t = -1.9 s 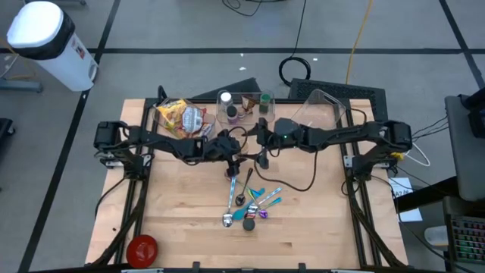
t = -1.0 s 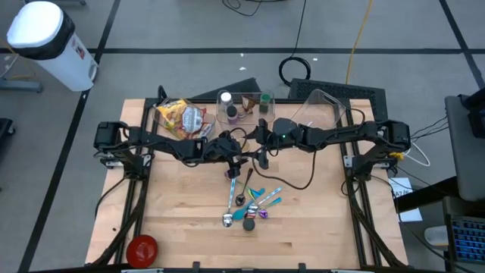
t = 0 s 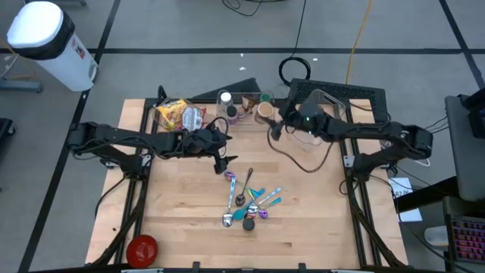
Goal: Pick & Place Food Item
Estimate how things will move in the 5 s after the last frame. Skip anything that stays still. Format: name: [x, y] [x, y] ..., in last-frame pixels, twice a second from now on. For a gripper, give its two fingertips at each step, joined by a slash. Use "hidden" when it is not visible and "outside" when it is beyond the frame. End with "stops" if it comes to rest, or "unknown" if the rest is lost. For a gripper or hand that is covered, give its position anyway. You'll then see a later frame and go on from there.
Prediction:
tan-lidded spice jar: [264, 113] [258, 106] [251, 110] [250, 112] stops
robot's left gripper: [232, 138]/[238, 156] [234, 137]/[239, 155] [235, 136]/[240, 154] [235, 136]/[240, 154] [235, 136]/[241, 154] [235, 136]/[241, 154] [235, 136]/[241, 154] [236, 135]/[242, 153] [237, 147]/[240, 165] [229, 200]/[222, 219] [245, 214]/[238, 233]
robot's right gripper: [261, 115]/[267, 104] [255, 107]/[260, 98] [247, 110]/[253, 100] [245, 113]/[250, 104] [245, 116]/[250, 106] [245, 117]/[251, 105] [247, 116]/[253, 103] [257, 129]/[261, 114] [259, 151]/[258, 134] stops

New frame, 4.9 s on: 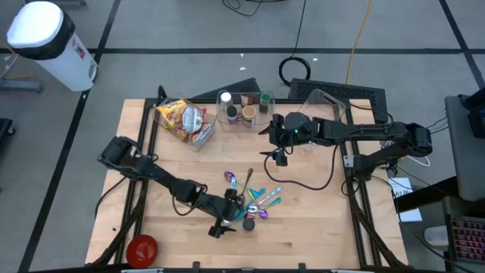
black-lidded spice jar: [249, 221] [250, 230] [250, 230] [251, 230] [251, 231] [251, 231] [252, 228] [248, 200] [242, 166] [244, 145] [256, 146]
robot's left gripper: [243, 211]/[236, 230] [248, 221]/[238, 239] [248, 219]/[240, 238] [253, 225]/[243, 243] [256, 225]/[245, 242] [257, 226]/[246, 242] [255, 229]/[250, 236] [247, 198]/[244, 207] [241, 149]/[241, 157] [241, 140]/[243, 147] [256, 143]/[257, 150]
robot's right gripper: [260, 152]/[259, 134] [257, 164]/[255, 146] [256, 174]/[253, 155] [255, 173]/[254, 153] [255, 173]/[254, 154] [255, 173]/[254, 154] [256, 173]/[254, 154] [265, 161]/[268, 142] [270, 151]/[275, 133] [265, 147]/[270, 130] [264, 142]/[266, 125]

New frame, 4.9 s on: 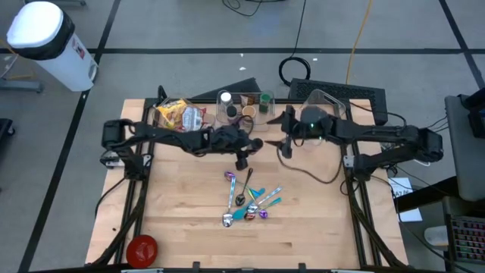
black-lidded spice jar: [256, 146] [256, 145] [256, 145] [257, 145] [257, 145] [266, 126] [265, 116] [262, 113] stops
robot's left gripper: [254, 142]/[255, 149] [255, 143]/[256, 150] [254, 142]/[256, 149] [255, 142]/[257, 149] [255, 141]/[258, 150] [243, 131]/[248, 145] [239, 133]/[243, 145] stops
robot's right gripper: [264, 142]/[266, 124] [257, 145]/[258, 130] [257, 153]/[256, 138] [256, 151]/[255, 137] [256, 149]/[255, 140] [265, 132]/[267, 122] [262, 106]/[266, 98] [260, 114]/[264, 107] [259, 118]/[263, 110] [264, 121]/[268, 111] [273, 163]/[272, 151]

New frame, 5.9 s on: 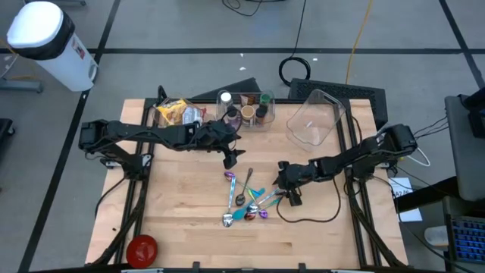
silver spoon with patterned handle: [264, 200] [263, 200] [263, 197] [266, 189] [269, 176] [291, 135] [314, 111] [314, 112] [314, 112] [322, 111] [317, 122]
teal plastic spoon: [248, 206] [248, 206] [247, 202] [245, 196] stops
robot's right gripper: [275, 195]/[272, 185] [276, 194]/[274, 187] [275, 192]/[274, 189] [278, 188]/[278, 187] [282, 175]/[282, 174] [291, 144]/[292, 143] [319, 127]/[320, 126] [319, 124]/[320, 124] [320, 125]/[320, 124] [328, 122]/[330, 121] [326, 119]/[328, 118]

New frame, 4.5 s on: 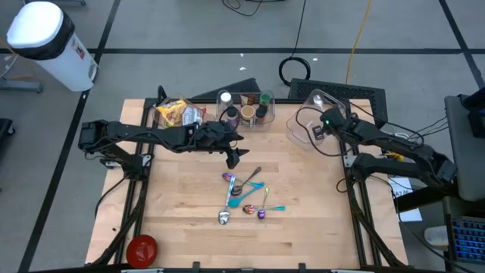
silver spoon with patterned handle: [322, 111] [317, 122] [307, 127] stops
robot's right gripper: [328, 122]/[330, 121] [326, 119]/[328, 118] [315, 120]/[316, 119] [313, 121]/[315, 120] [306, 126]/[313, 122] [303, 124]/[309, 119] [286, 147]/[287, 139] [284, 159]/[283, 149] stops

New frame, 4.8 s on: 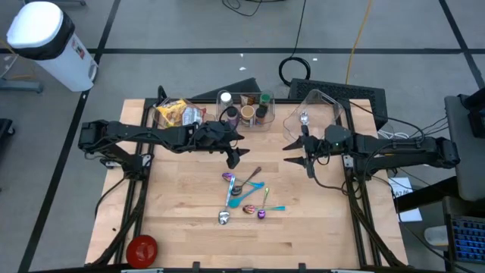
iridescent spoon with teal handle: [263, 209] [263, 209] [263, 209] [263, 209] [263, 209] [261, 207] [266, 206] [275, 199] [290, 165] [304, 134] [313, 129]
small iridescent purple spoon: [264, 204] [264, 204] [264, 204] [264, 206] [268, 214] [265, 209] [268, 207] [274, 207] stops
robot's right gripper: [284, 158]/[283, 149] [284, 158]/[283, 149] [273, 164]/[273, 156] [263, 192]/[262, 178] [263, 213]/[260, 200] [269, 204]/[269, 198] [272, 204]/[272, 204] [273, 204]/[273, 204] [281, 169]/[281, 169] [306, 117]/[306, 117] [314, 115]/[314, 115]

